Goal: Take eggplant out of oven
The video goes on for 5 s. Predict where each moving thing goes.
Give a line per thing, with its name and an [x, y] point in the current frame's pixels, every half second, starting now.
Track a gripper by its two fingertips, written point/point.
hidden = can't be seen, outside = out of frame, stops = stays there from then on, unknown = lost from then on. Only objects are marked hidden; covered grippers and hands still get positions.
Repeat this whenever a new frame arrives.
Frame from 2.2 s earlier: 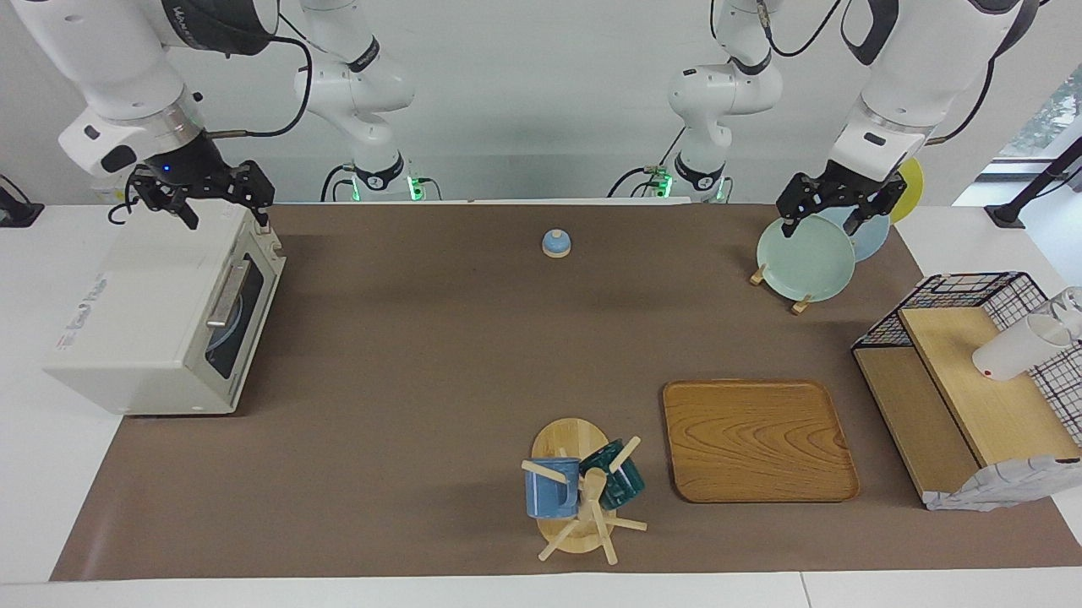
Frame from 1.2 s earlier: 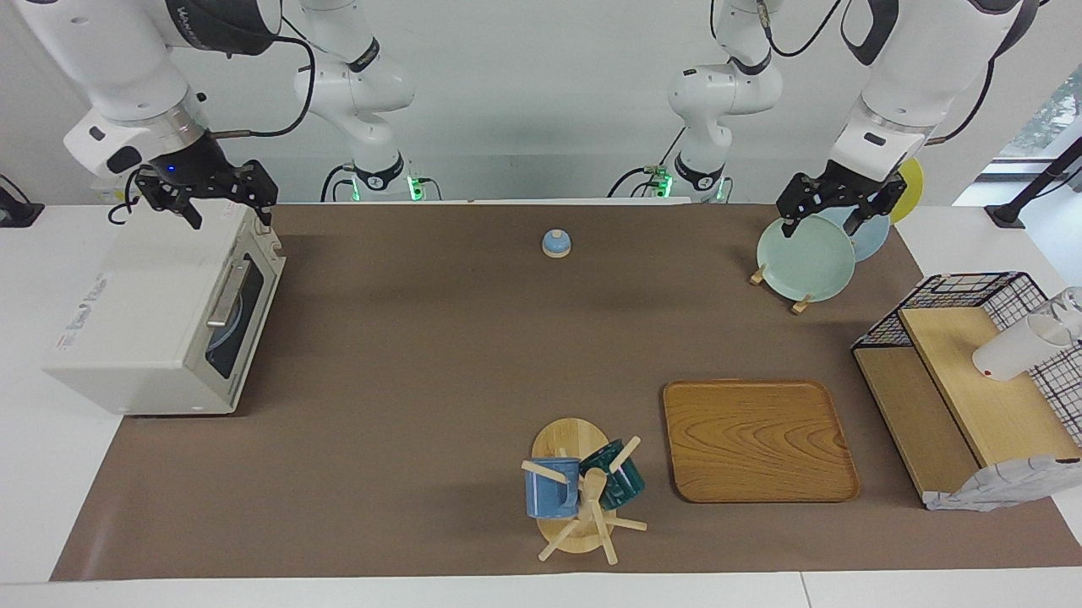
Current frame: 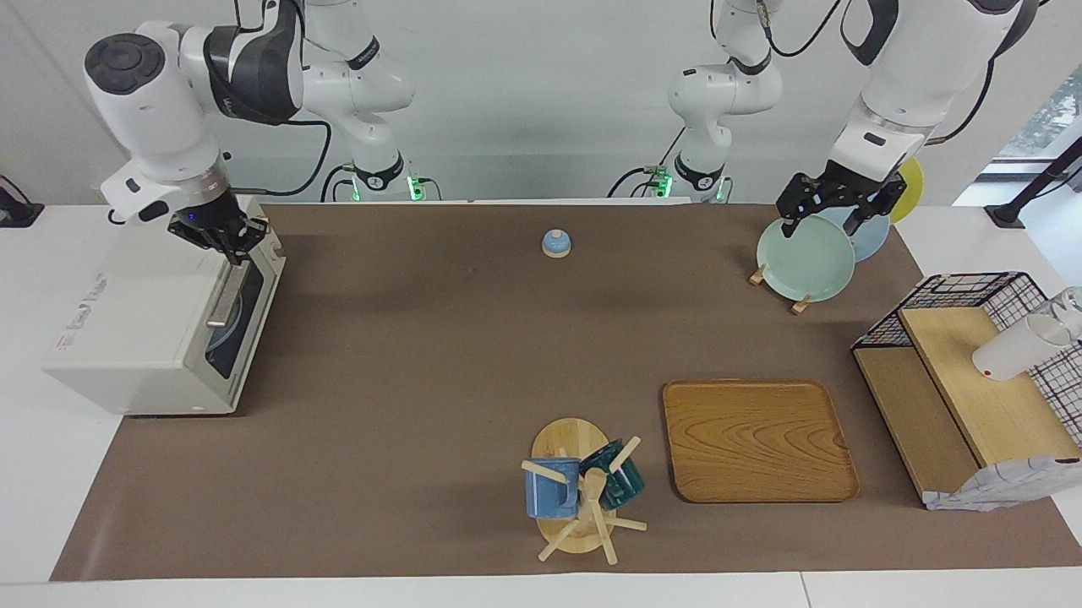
oven door: [242, 316] [242, 316] [244, 317] [259, 324] [276, 333] [287, 340] stops
robot's right gripper: [224, 270]/[225, 270] [231, 282]/[232, 282] [239, 285]/[240, 285] [291, 300]/[291, 300] [326, 324]/[326, 324] [340, 337]/[340, 337] [344, 343]/[344, 343] [357, 341]/[357, 341] [307, 330]/[335, 332] [269, 316]/[294, 321] [275, 326]/[295, 330]

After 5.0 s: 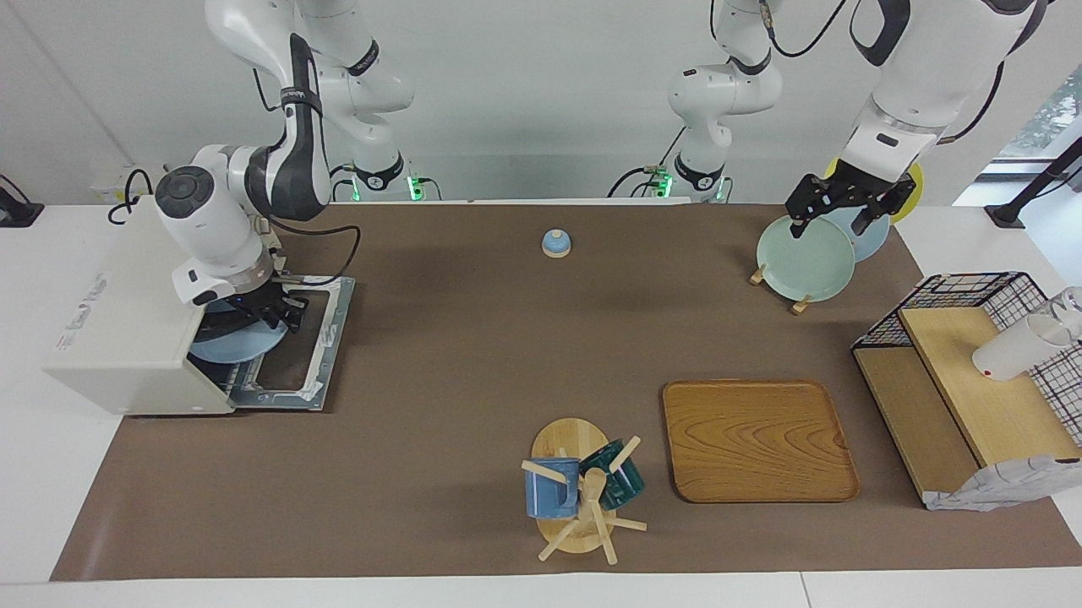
light blue plate: [238, 319] [238, 320] [249, 320] [309, 315] [398, 296] [519, 292] [550, 311] [554, 320] stops
dark purple eggplant: [228, 321] [227, 321] [238, 321] [294, 317] [384, 298] [507, 289] [534, 309] [547, 317] stops
robot's left gripper: [800, 233]/[857, 229] [800, 233]/[857, 229] [800, 233]/[857, 229] [800, 233]/[857, 229] [800, 233]/[857, 229] [800, 233]/[857, 229] [800, 233]/[857, 229] [801, 233]/[858, 229] [805, 236]/[863, 232] [803, 248]/[860, 243] [716, 251]/[775, 256]
robot's right gripper: [274, 326]/[296, 330] [281, 329]/[296, 332] [284, 322]/[286, 322] [363, 300]/[364, 300] [465, 284]/[467, 284] [576, 294]/[577, 294] [594, 312]/[595, 312] [596, 313]/[598, 313] [584, 314]/[604, 314] [471, 313]/[472, 313] [388, 329]/[388, 329]

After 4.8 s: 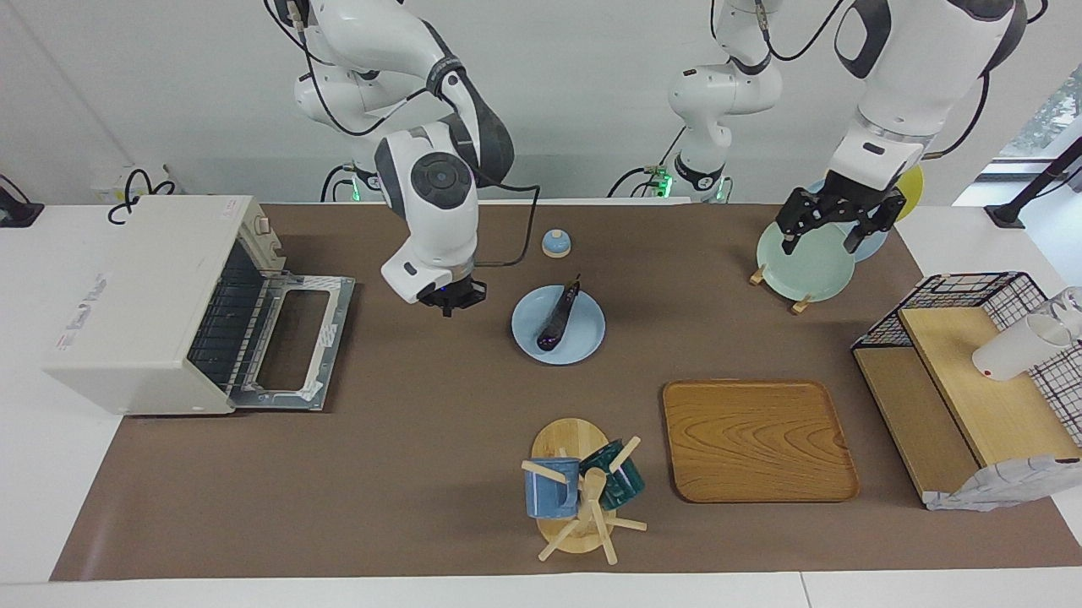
oven door: [292, 343] [292, 343] [292, 343] [292, 343] [283, 336] [263, 325] [247, 318] stops
dark purple eggplant: [558, 317] [553, 317] [551, 317] [551, 317] [551, 317] [551, 319] [558, 329] [607, 343] [677, 379] [733, 430] [735, 438]
robot's left gripper: [778, 251]/[836, 250] [658, 258]/[712, 268] [566, 292]/[613, 303] [542, 306]/[585, 316] [533, 314]/[575, 324] [533, 320]/[571, 330] [549, 333]/[564, 336] [602, 350]/[620, 351] [697, 391]/[715, 390] [734, 441]/[752, 440] [726, 442]/[743, 442]
robot's right gripper: [430, 316]/[431, 316] [367, 337]/[367, 337] [346, 344]/[346, 344] [343, 343]/[344, 343] [326, 332]/[326, 332] [282, 311]/[282, 311] [249, 294]/[249, 294] [236, 257]/[237, 257] [236, 248]/[249, 248] [230, 233]/[288, 232] [220, 231]/[282, 231]

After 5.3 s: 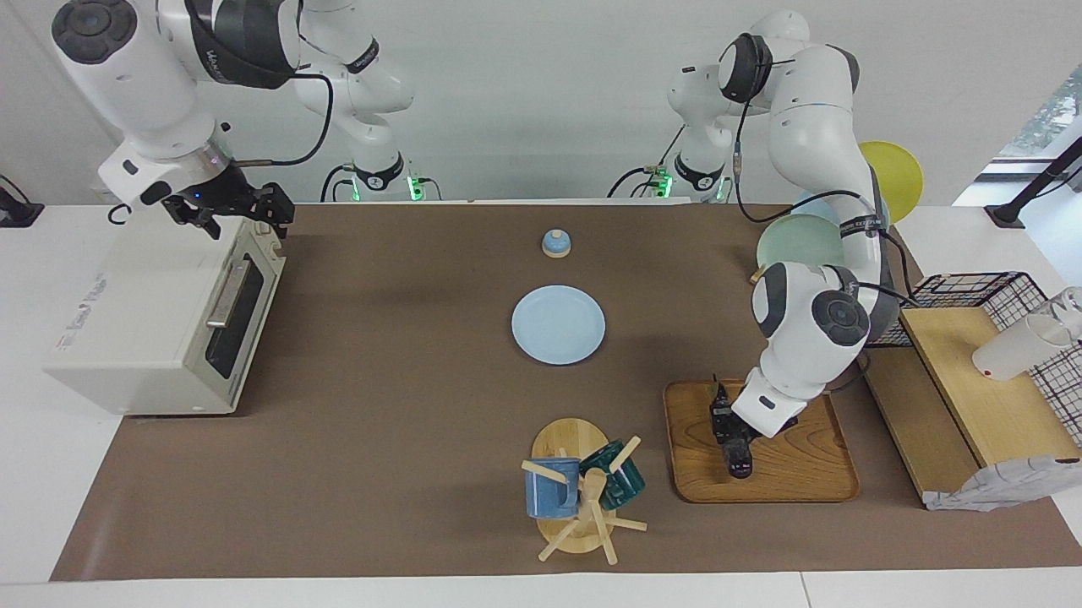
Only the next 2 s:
robot's left gripper: [724, 437]/[752, 437] [766, 399]/[819, 396] [800, 296]/[859, 292] [779, 241]/[835, 236] [770, 239]/[825, 235]

